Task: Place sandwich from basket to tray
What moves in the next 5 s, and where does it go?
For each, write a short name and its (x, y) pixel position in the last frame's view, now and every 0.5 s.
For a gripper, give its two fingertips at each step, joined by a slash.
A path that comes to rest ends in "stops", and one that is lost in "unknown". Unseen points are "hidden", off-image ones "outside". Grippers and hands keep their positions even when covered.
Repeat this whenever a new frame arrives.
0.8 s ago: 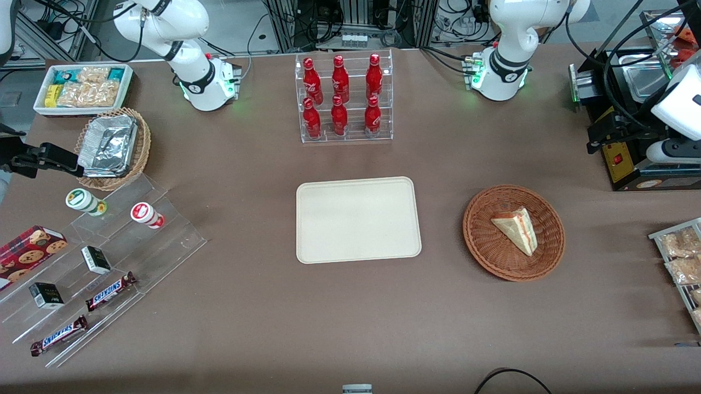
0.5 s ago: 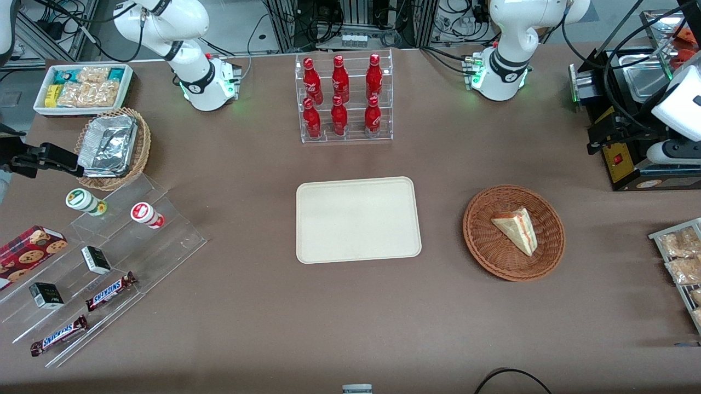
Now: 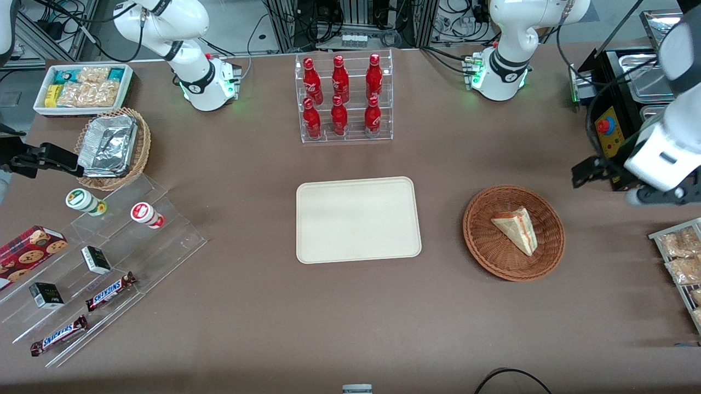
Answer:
triangular sandwich: (517, 229) (517, 229) (517, 229) (517, 229) (517, 229) (517, 229) (518, 226) (502, 219) (451, 211) (414, 210) (377, 209)
gripper: (575, 186)/(618, 183) (549, 210)/(581, 198) (531, 220)/(554, 202) (522, 227)/(542, 209) (515, 232)/(534, 214) (510, 232)/(527, 216) (515, 230)/(522, 224) (509, 215)/(515, 211) (436, 191)/(443, 189) (386, 190)/(393, 189) (364, 201)/(370, 200)

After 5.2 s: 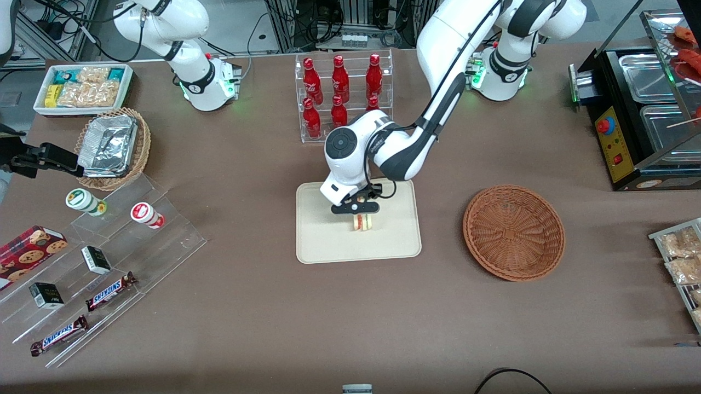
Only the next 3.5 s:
gripper: (359, 201)/(365, 201) (355, 206)/(361, 205) (352, 208)/(362, 208) (341, 213)/(371, 210) (385, 208)/(420, 198) (480, 190)/(520, 178) (559, 167)/(604, 161) (597, 149)/(643, 145)

